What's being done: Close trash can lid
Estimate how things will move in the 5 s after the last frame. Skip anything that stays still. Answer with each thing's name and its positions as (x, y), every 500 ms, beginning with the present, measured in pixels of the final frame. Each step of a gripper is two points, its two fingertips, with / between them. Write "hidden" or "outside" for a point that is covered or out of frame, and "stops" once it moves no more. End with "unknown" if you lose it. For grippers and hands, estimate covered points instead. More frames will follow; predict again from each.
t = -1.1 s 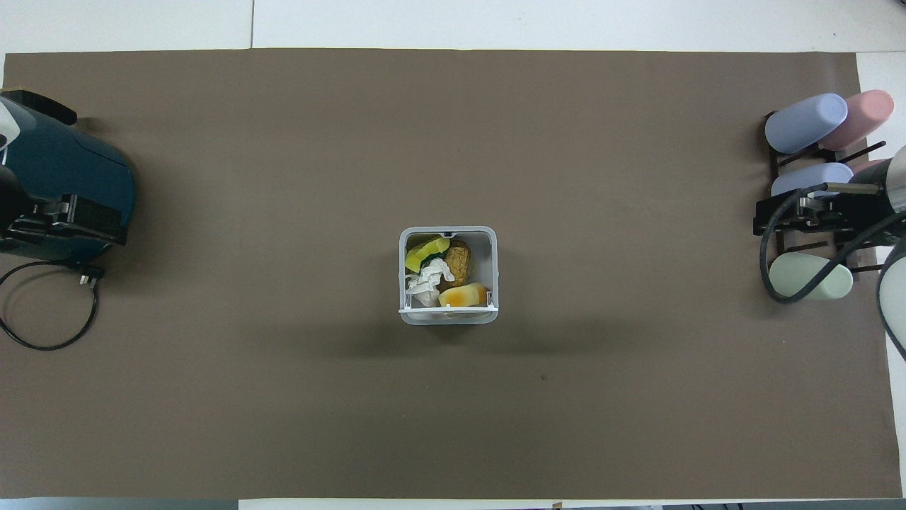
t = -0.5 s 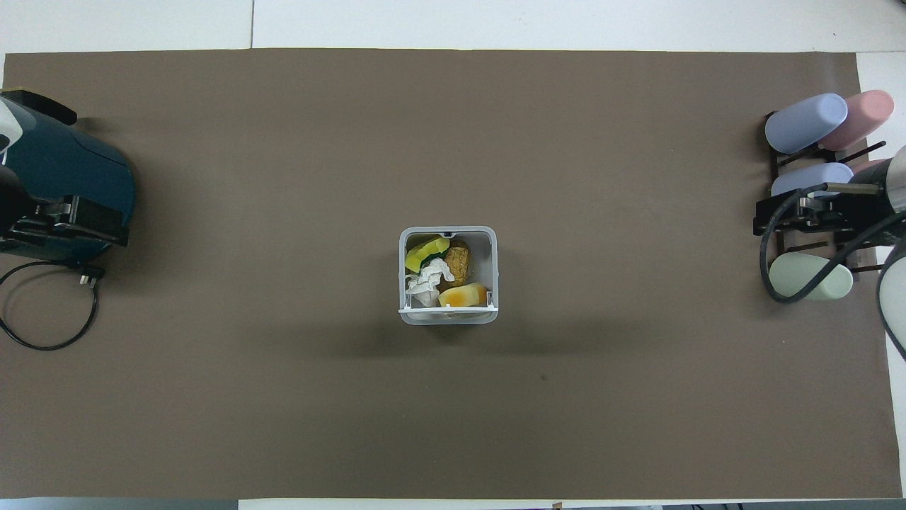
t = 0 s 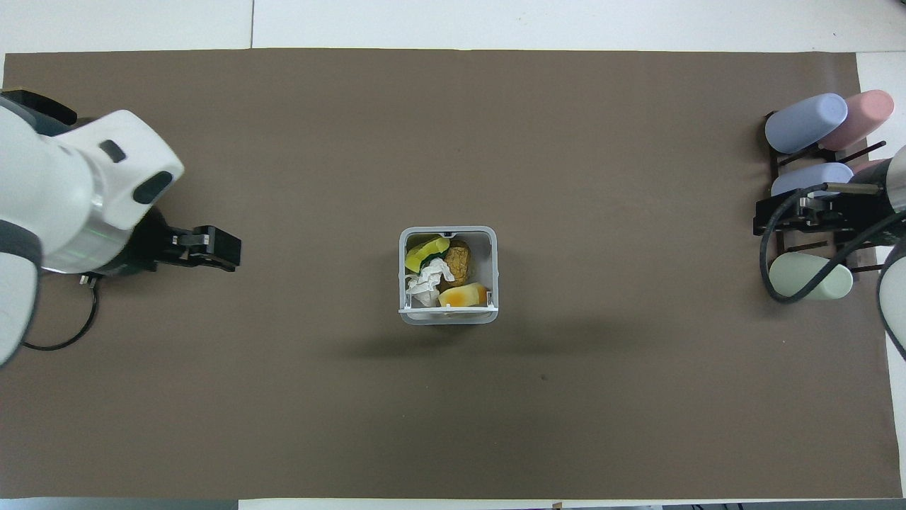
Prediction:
white trash can lid: (449, 310) (449, 310) (449, 310) (449, 303) (449, 280) stops
robot's left gripper: (229, 258)/(156, 259) (376, 322)/(368, 321) (441, 337)/(441, 337) (431, 290)/(431, 290) (431, 251)/(430, 251) (423, 231)/(422, 231) (427, 230)/(427, 230) (430, 230)/(429, 230) (435, 229)/(434, 229) (446, 231)/(446, 231) (447, 232)/(447, 232)

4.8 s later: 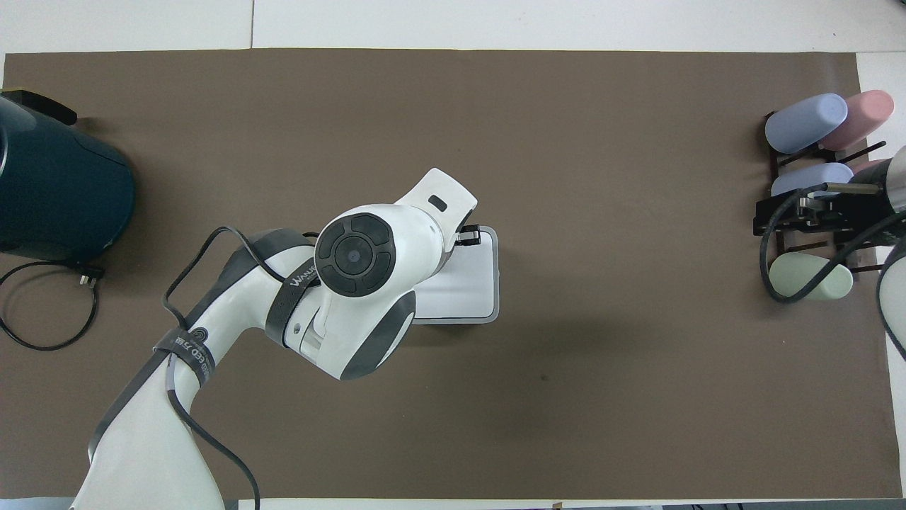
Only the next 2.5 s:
robot's left gripper: (449, 232)/(448, 232) (402, 220)/(386, 223) (211, 201)/(140, 205) (121, 227)/(44, 229) (129, 237)/(53, 239) (133, 234)/(55, 234)

